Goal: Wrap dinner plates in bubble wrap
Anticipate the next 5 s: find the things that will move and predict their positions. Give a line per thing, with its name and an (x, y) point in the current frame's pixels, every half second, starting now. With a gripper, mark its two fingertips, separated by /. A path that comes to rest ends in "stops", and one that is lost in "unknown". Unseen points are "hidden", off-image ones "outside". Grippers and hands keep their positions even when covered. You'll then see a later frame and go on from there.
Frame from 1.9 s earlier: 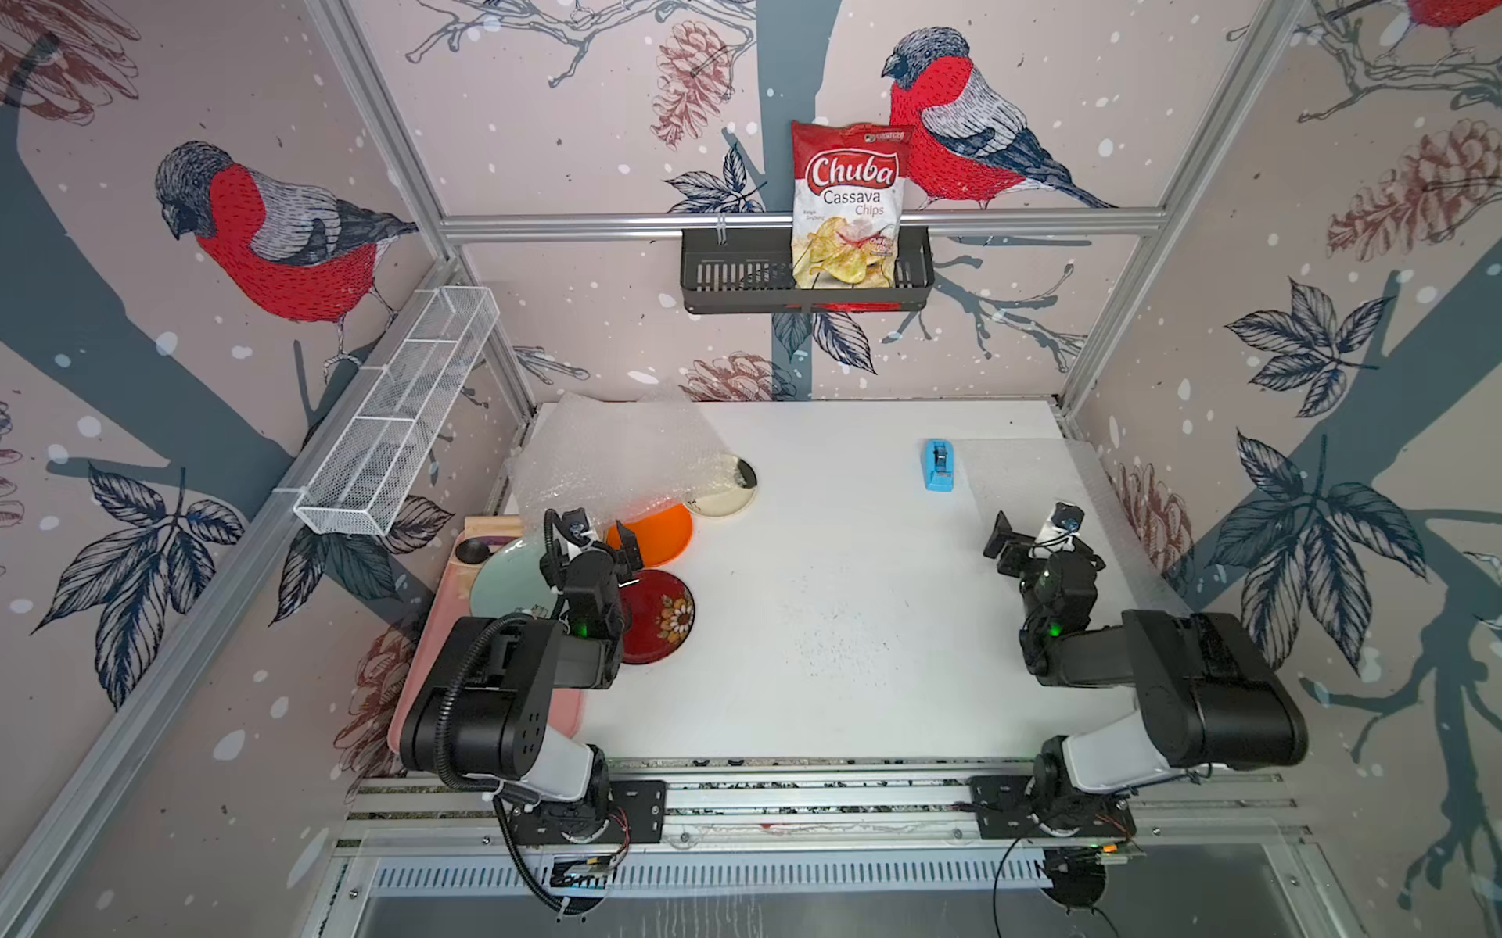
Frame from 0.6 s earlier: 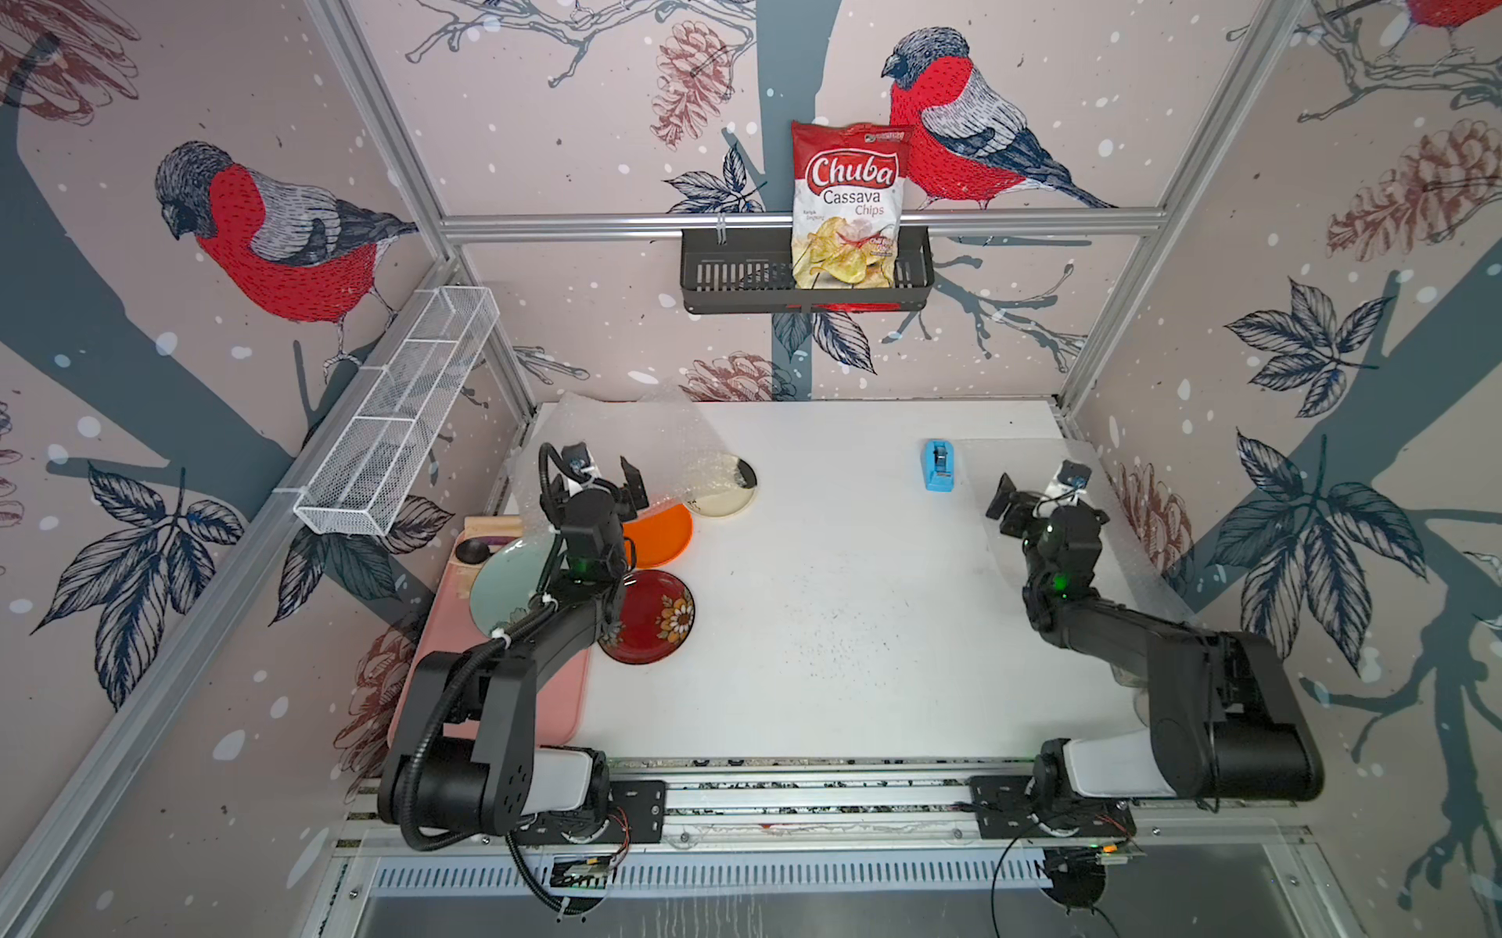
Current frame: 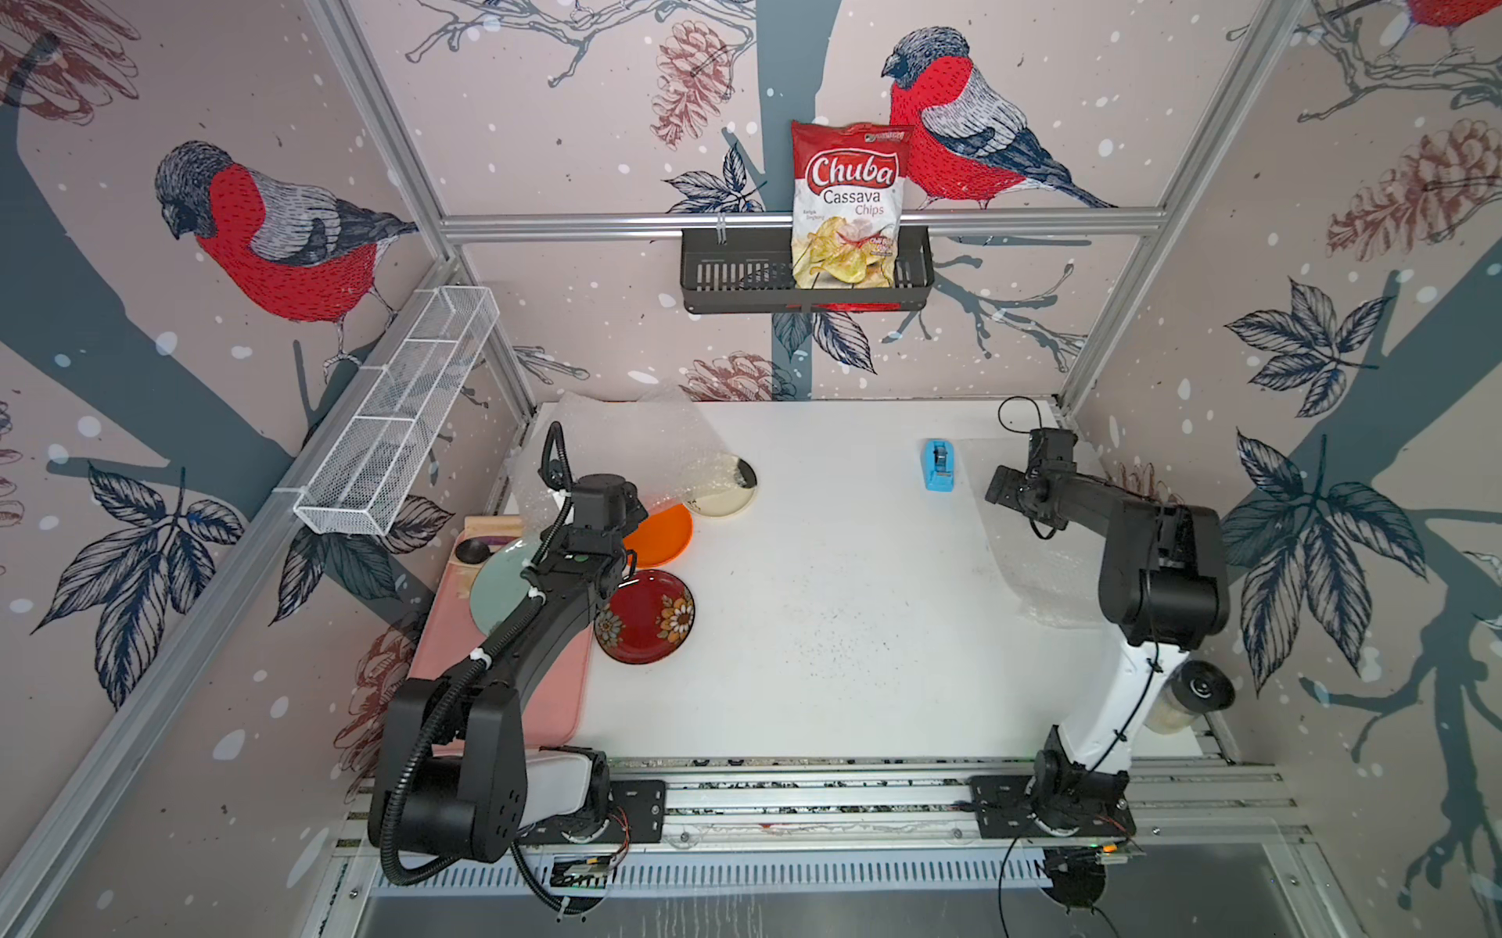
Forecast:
clear bubble wrap sheet: (1049, 530) (1049, 535) (1052, 536) (1050, 525) (955, 467) (877, 492) (826, 577) stops
robot's left gripper: (566, 522)/(615, 490) (568, 531)/(616, 497) (569, 530)/(617, 495) (571, 535)/(619, 500) (573, 529)/(622, 495) (574, 532)/(626, 499) (572, 612)/(617, 568) (546, 642)/(584, 589) (561, 663)/(597, 610) (557, 613)/(595, 563) (603, 621)/(647, 581)
robot's right gripper: (996, 490)/(1042, 508) (1020, 516)/(1023, 517) (986, 491)/(1022, 503) (991, 512)/(1012, 519) (976, 467)/(977, 467) (802, 584)/(808, 575) (752, 588)/(790, 553) (664, 592)/(685, 576) (662, 595)/(668, 591) (700, 559)/(700, 559) (759, 535)/(778, 531)

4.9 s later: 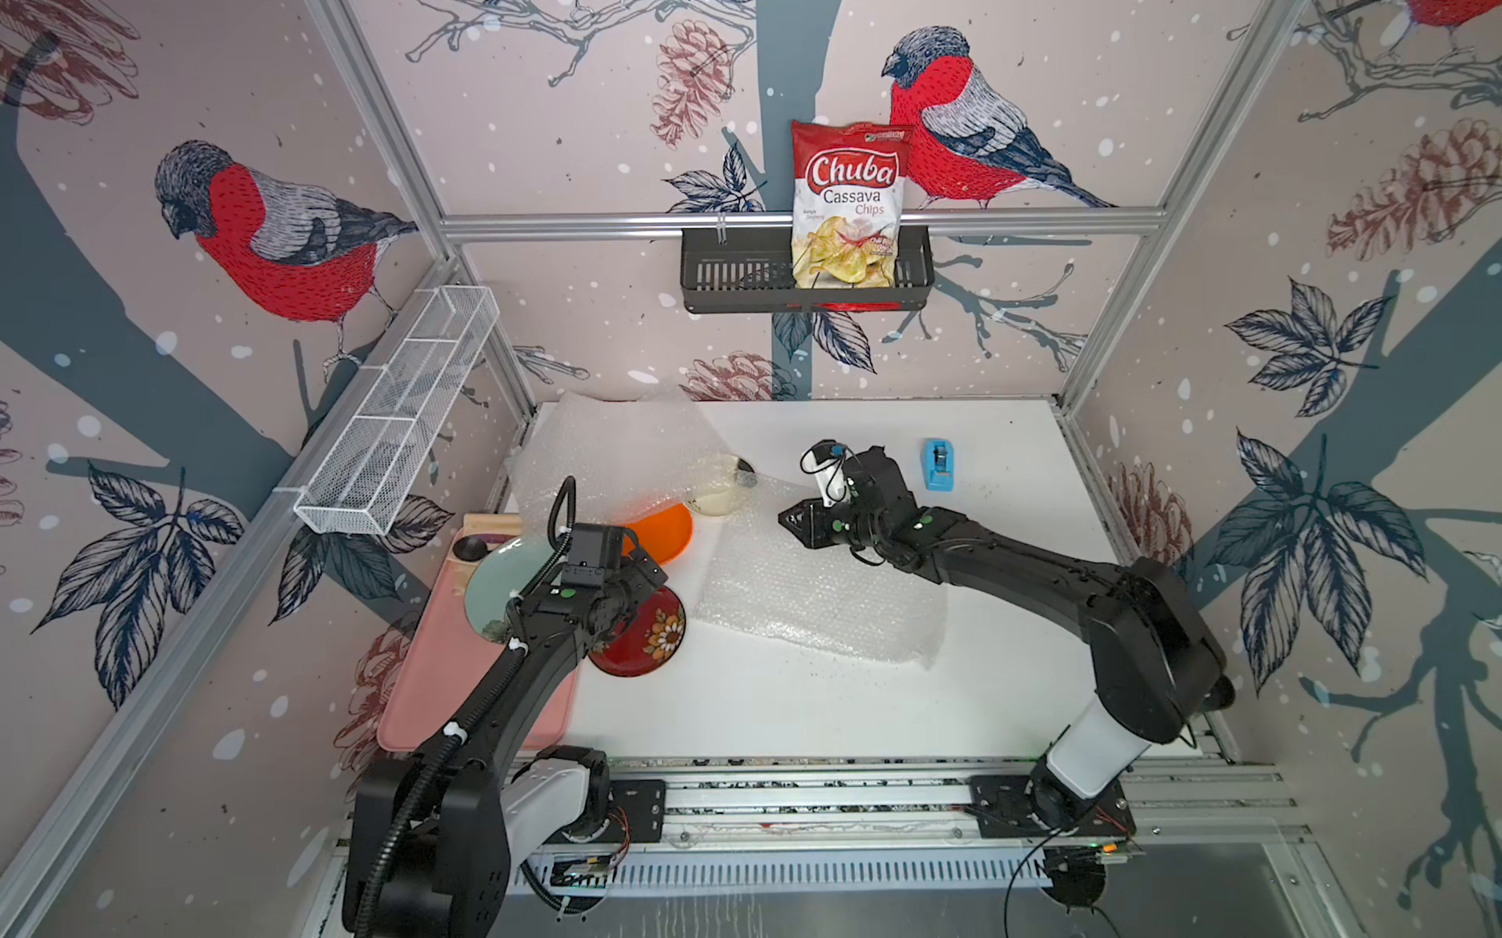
red floral plate: (634, 628) (636, 635) (636, 635) (639, 640) (663, 632) (742, 570) (799, 554) (823, 558) (808, 582) stops
robot's left gripper: (609, 609)/(652, 569) (616, 625)/(657, 586) (583, 638)/(623, 592) (586, 657)/(625, 612) (595, 643)/(633, 600) (626, 616)/(666, 577) (691, 616)/(722, 598) (701, 635)/(702, 635) (701, 629)/(702, 628) (724, 581)/(725, 580) (739, 555)/(740, 554)
robot's right gripper: (776, 520)/(786, 519) (702, 582)/(728, 570) (660, 600)/(680, 590) (652, 616)/(665, 609) (668, 611)/(669, 611) (776, 542)/(778, 542) (872, 524)/(874, 525) (859, 545)/(860, 546) (837, 569)/(843, 571) (766, 597)/(795, 567) (760, 580)/(763, 577)

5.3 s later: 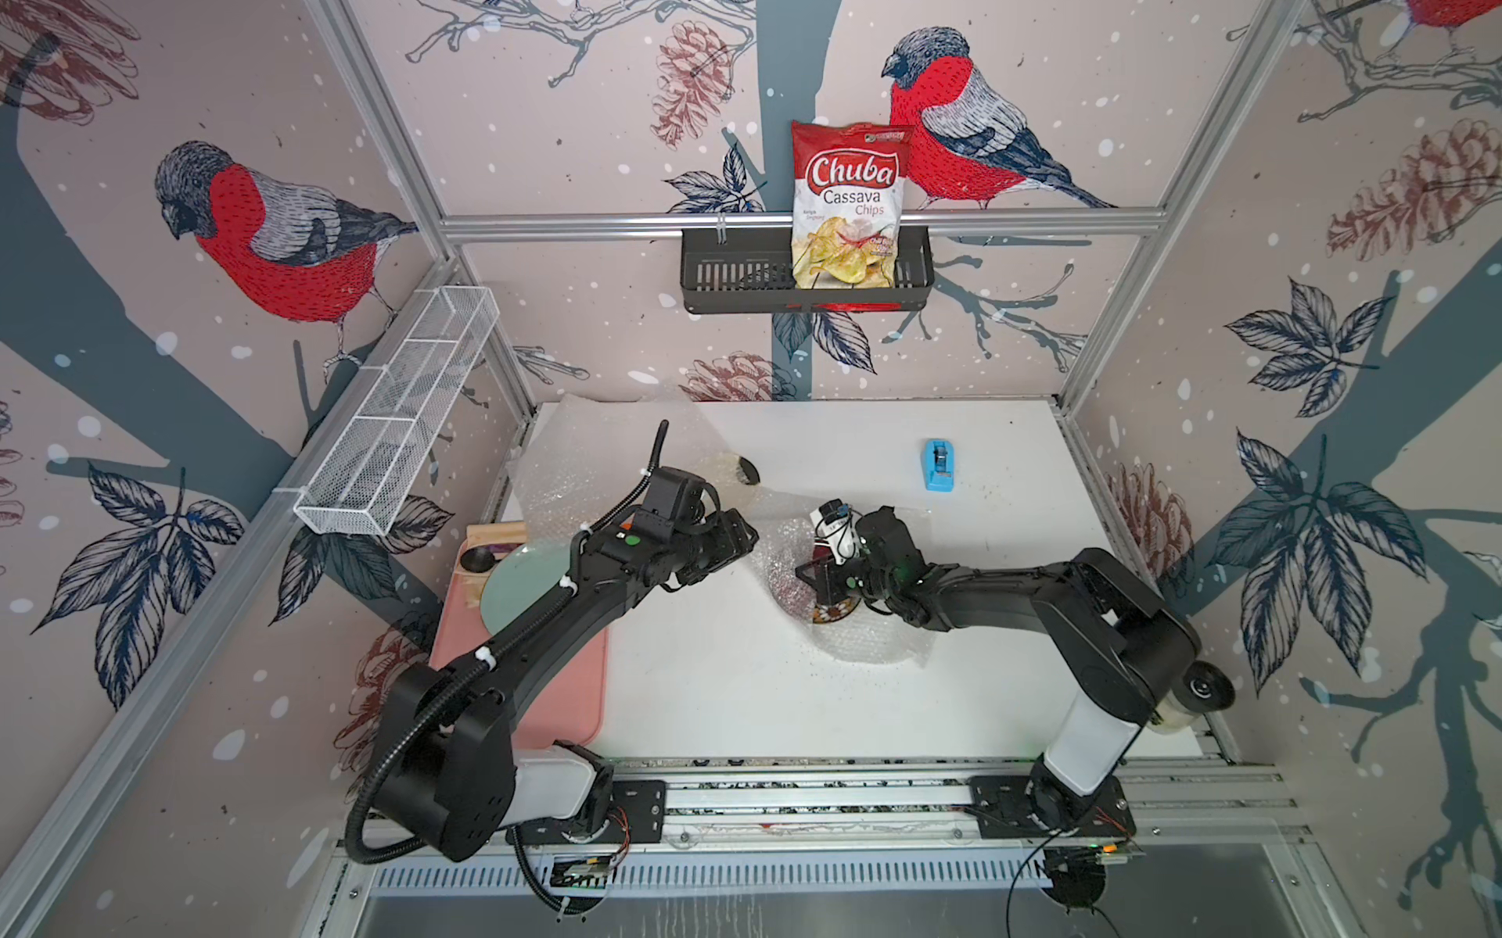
robot's left gripper: (723, 553)/(756, 534) (797, 559)/(813, 555) (812, 564)/(825, 561) (806, 573)/(819, 570) (808, 569)/(819, 565) (807, 567)/(819, 562) (796, 568)/(812, 564) (801, 567)/(816, 563) (801, 566)/(816, 562) (809, 566)/(819, 567) (814, 563)/(839, 569)
robot's right gripper: (798, 571)/(798, 571) (813, 566)/(814, 566) (857, 527)/(875, 531) (834, 548)/(848, 549) (833, 640)/(854, 603) (829, 638)/(831, 630) (824, 599)/(824, 597) (824, 658)/(829, 627) (824, 610)/(824, 610) (829, 591)/(829, 591) (835, 587)/(835, 587)

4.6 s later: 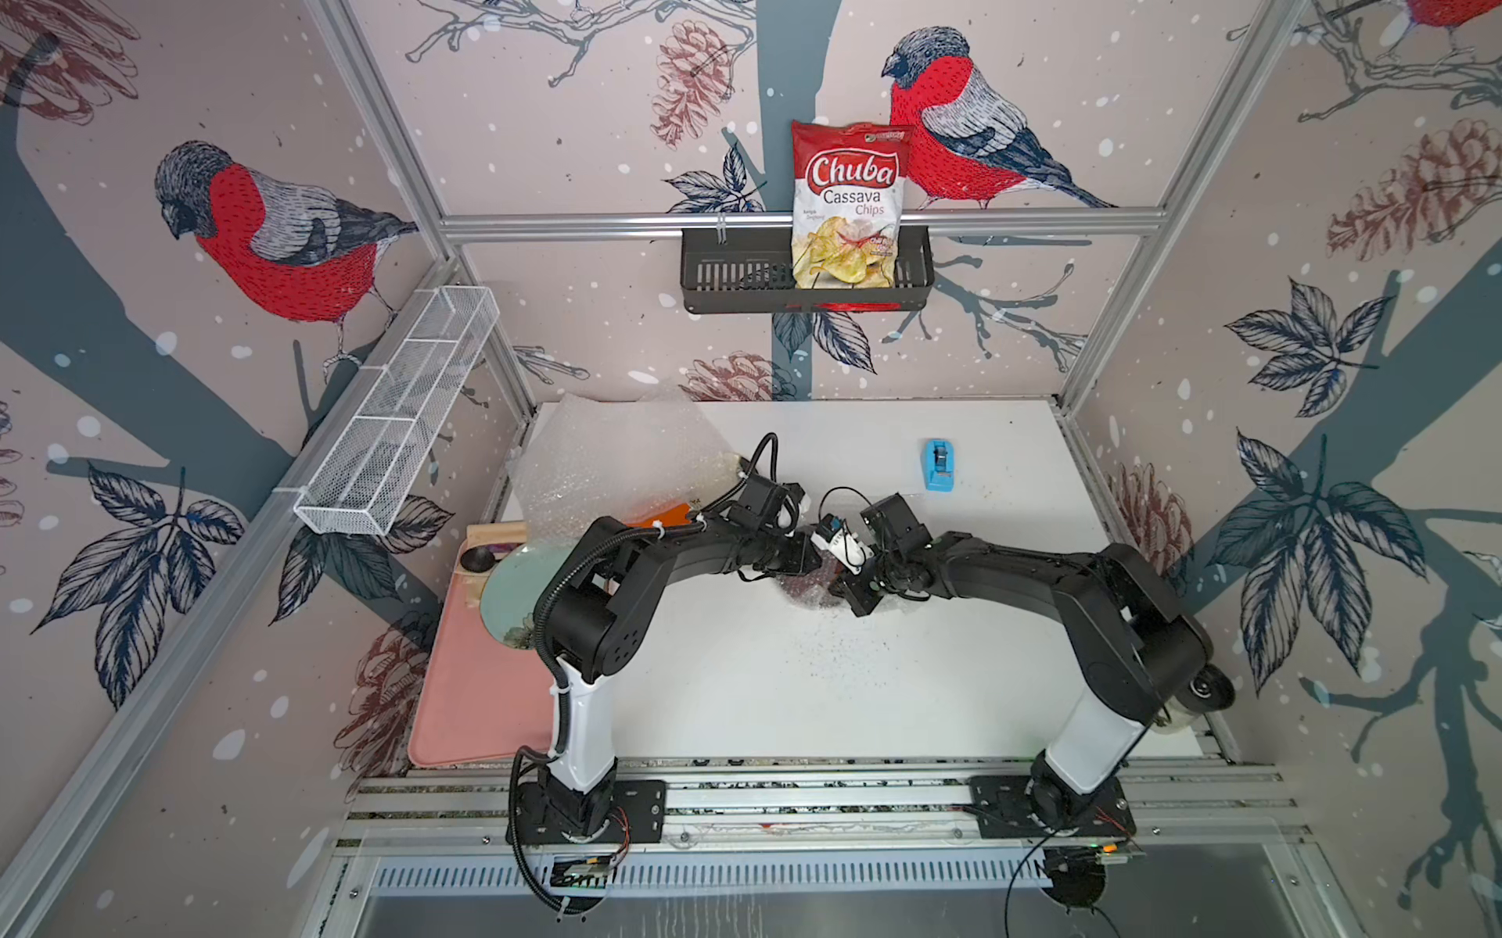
clear bubble wrap sheet: (847, 553) (849, 550) (850, 547) (850, 543) (850, 540) (851, 534) (852, 530) (851, 529) (840, 528) (818, 528) (816, 528)
robot's left gripper: (812, 564)/(821, 565) (813, 561)/(840, 570) (818, 568)/(836, 581) (826, 583)/(828, 585) (824, 581)/(826, 582) (825, 560)/(829, 562) (821, 557)/(824, 558) (819, 557)/(823, 559) (819, 556)/(823, 558) (823, 555)/(828, 556) (808, 531)/(815, 531)
robot's right gripper: (832, 590)/(832, 589) (835, 587)/(835, 587) (832, 587)/(833, 587) (833, 579)/(840, 575) (877, 591)/(906, 557) (913, 542)/(914, 541) (938, 543)/(984, 553) (901, 547)/(922, 558) (902, 525)/(902, 525) (826, 544)/(827, 544) (831, 548)/(831, 548)

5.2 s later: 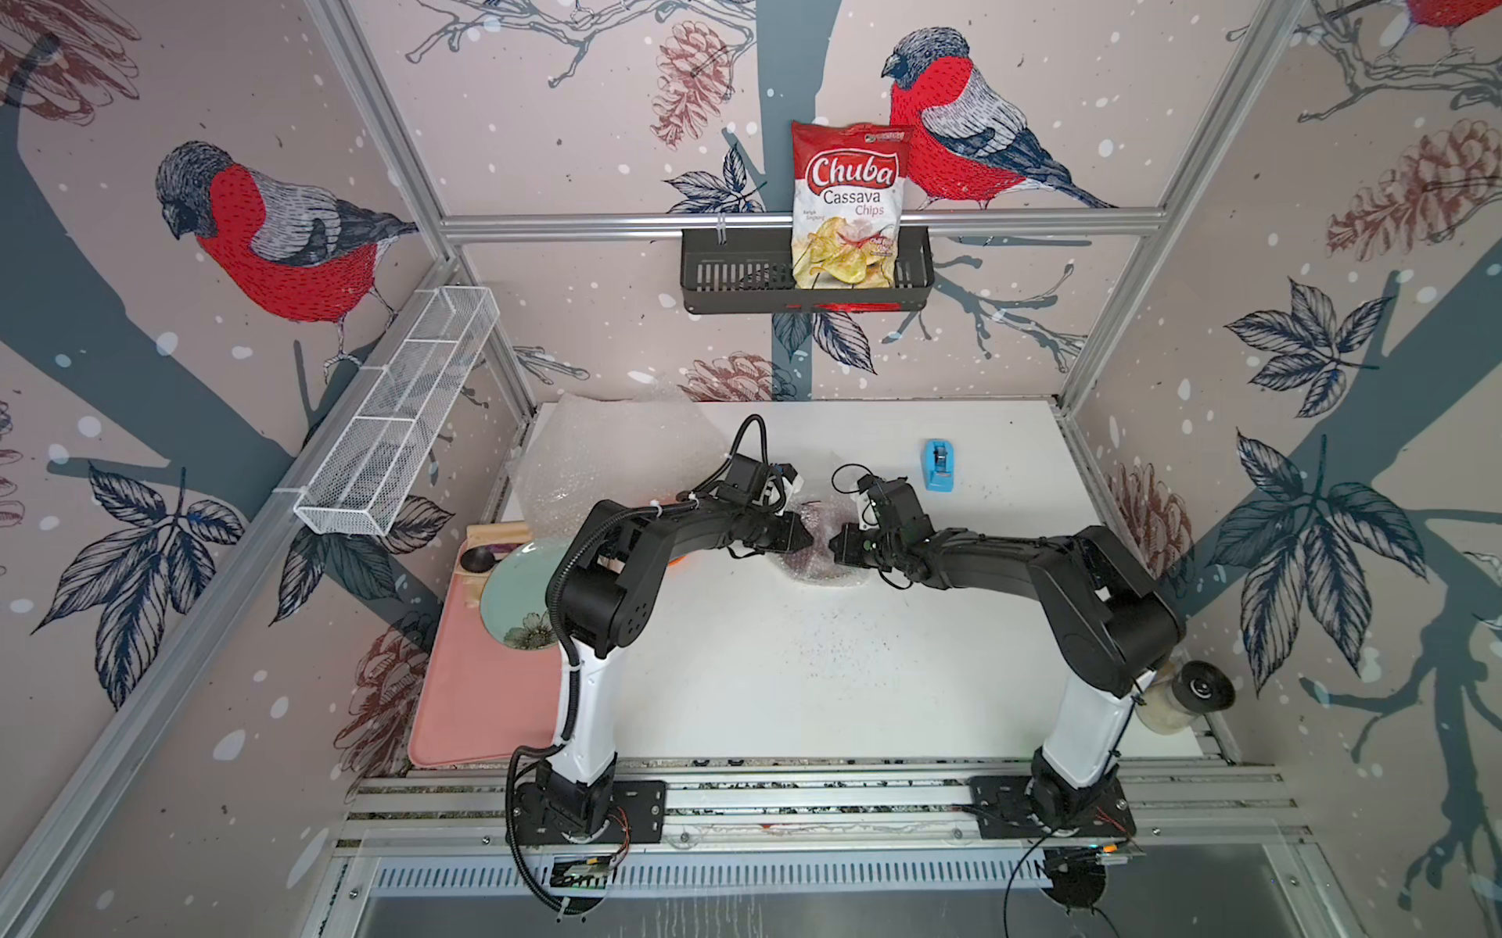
red floral plate: (814, 539) (810, 543) (807, 550) (803, 560) (803, 560) (804, 560) (802, 567) (798, 577) stops
clear bubble wrap sheet: (814, 528) (810, 530) (807, 536) (803, 546) (803, 546) (803, 545) (798, 548) (793, 556) (797, 568) stops
robot's left gripper: (806, 540)/(812, 541) (789, 546)/(802, 545) (796, 546)/(822, 540) (795, 559)/(802, 558) (796, 558)/(804, 558) (783, 564)/(793, 563) (789, 567)/(792, 567) (783, 569)/(796, 564) (796, 560)/(828, 547) (806, 561)/(808, 560) (801, 566)/(803, 564)
robot's right gripper: (828, 543)/(829, 543) (801, 561)/(802, 561) (797, 571)/(798, 571) (809, 549)/(844, 546) (810, 511)/(833, 515) (823, 500)/(824, 501) (823, 547)/(823, 546) (822, 565)/(822, 565) (821, 565)/(821, 564) (832, 561)/(846, 522) (835, 491)/(852, 488)

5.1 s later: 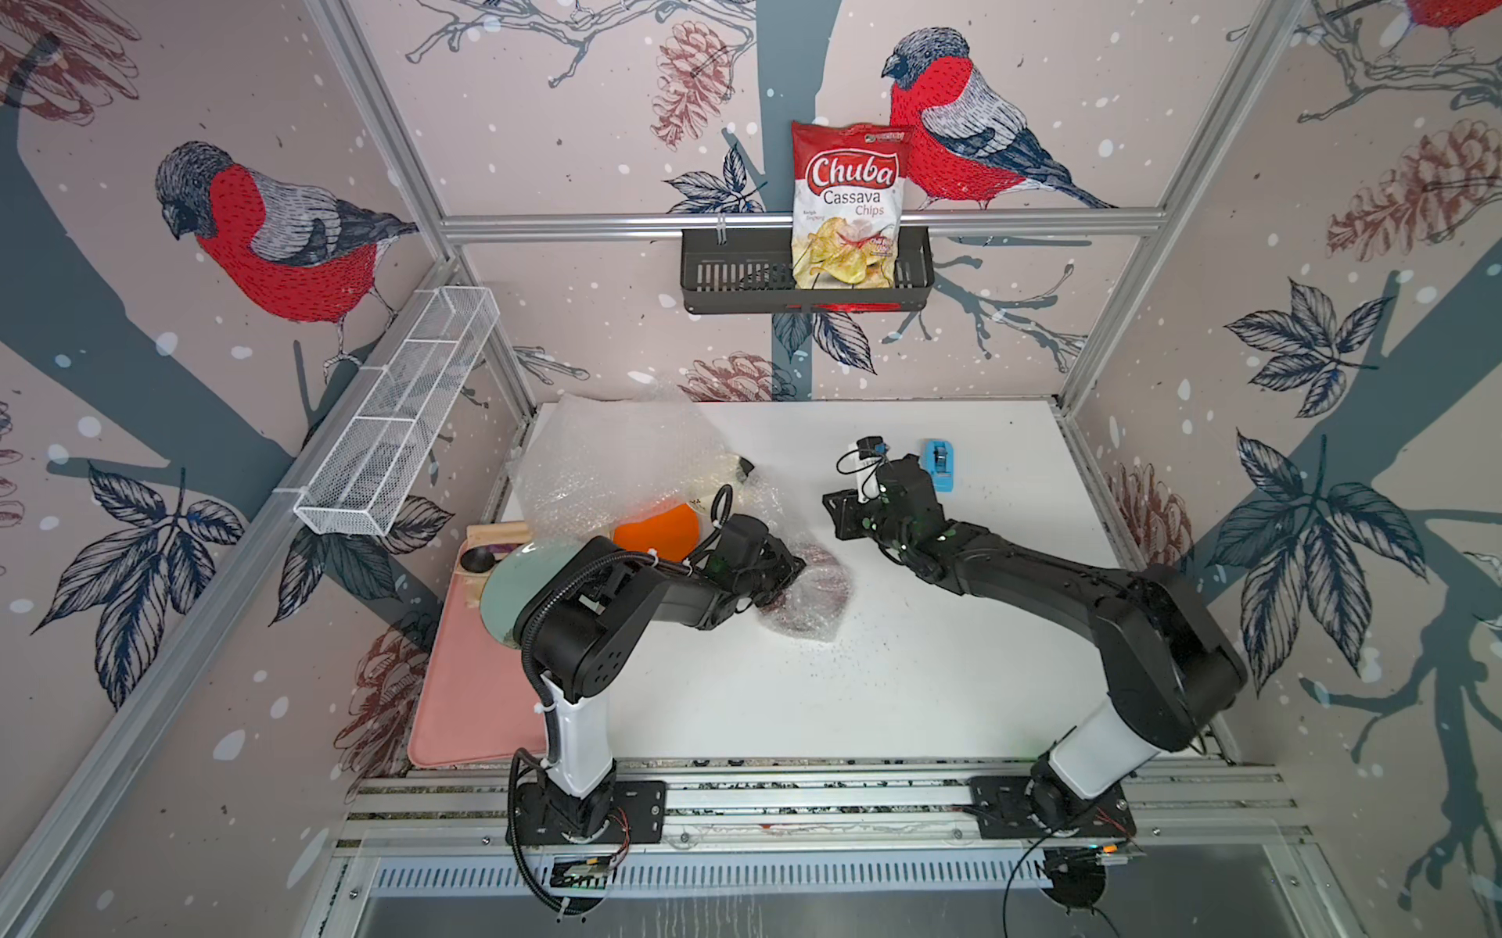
clear bubble wrap sheet: (800, 575) (798, 577) (789, 582) (784, 582) (781, 582) (781, 582) (802, 596) (811, 602) stops
robot's left gripper: (800, 566)/(801, 564) (794, 561)/(795, 559) (755, 553)/(781, 527) (702, 538)/(740, 522) (724, 523)/(746, 516) (758, 503)/(758, 503) (803, 589)/(803, 590) (814, 594)/(814, 595) (825, 598)/(829, 603) stops
robot's right gripper: (822, 500)/(829, 499) (790, 558)/(791, 558) (798, 568)/(798, 568) (792, 565)/(793, 565) (793, 566)/(793, 566) (793, 566)/(793, 566) (796, 571)/(797, 571) (840, 569)/(881, 594) (819, 583)/(849, 617) (828, 581)/(852, 617) (819, 588)/(840, 612)

